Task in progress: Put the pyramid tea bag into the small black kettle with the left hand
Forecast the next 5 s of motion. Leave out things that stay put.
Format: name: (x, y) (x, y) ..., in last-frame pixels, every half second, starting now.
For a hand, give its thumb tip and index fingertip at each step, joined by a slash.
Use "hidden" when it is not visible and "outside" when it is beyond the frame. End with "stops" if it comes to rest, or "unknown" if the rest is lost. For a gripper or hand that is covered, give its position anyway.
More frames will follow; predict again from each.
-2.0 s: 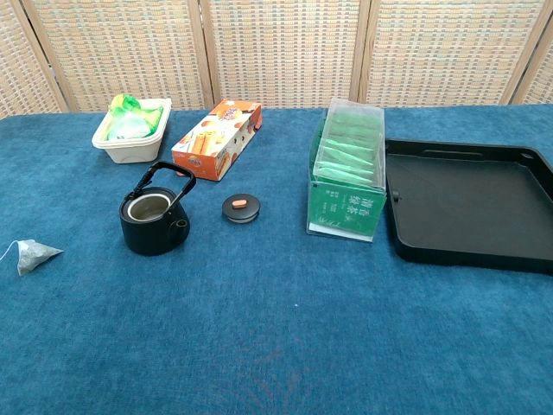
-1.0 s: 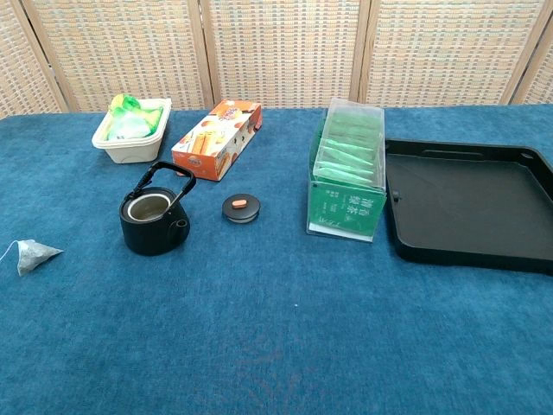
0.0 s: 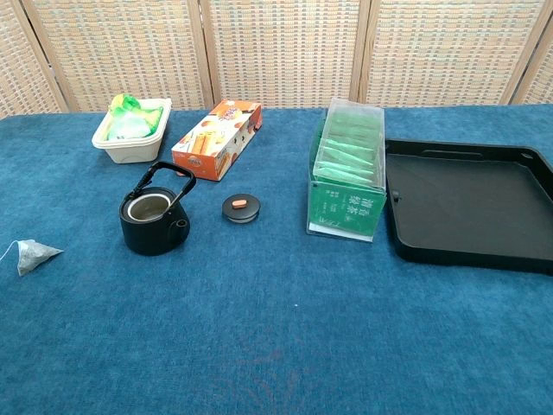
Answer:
pyramid tea bag: (35, 255) (35, 255) (35, 255) (35, 255) (35, 255) (35, 255) (35, 255) (35, 255) (35, 255) (41, 248) (64, 224)
left five-fingered robot hand: outside outside outside outside outside outside (0, 264)/(0, 262) (0, 264)/(1, 263) outside outside (8, 98)/(11, 100)

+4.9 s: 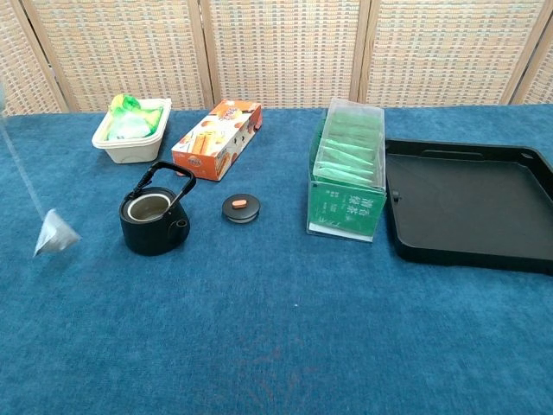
pyramid tea bag: (54, 234) (101, 185) (124, 201) (135, 200) (151, 203) (149, 201) (154, 206) stops
left five-fingered robot hand: (0, 107)/(1, 109) (42, 62)/(49, 64) (92, 72)/(98, 73) (108, 77)/(114, 77) (97, 113)/(103, 113) (35, 179)/(41, 179) (25, 219)/(45, 195) (23, 221)/(52, 191) (41, 204)/(96, 189) (63, 205)/(122, 195) (84, 214)/(147, 200)

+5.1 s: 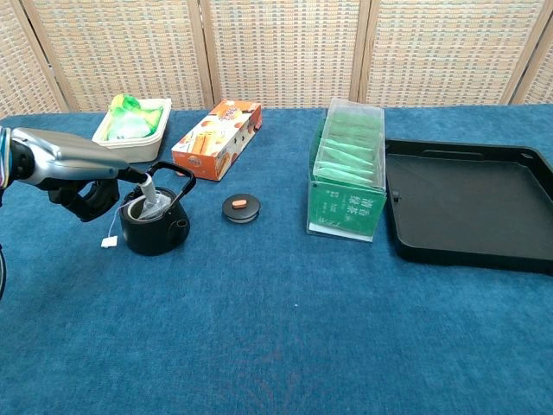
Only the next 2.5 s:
left five-fingered robot hand: (88, 216)/(152, 201) (96, 226)/(159, 207) (98, 222)/(165, 203) (95, 226)/(164, 207) (79, 210)/(153, 185) (35, 165)/(75, 133)

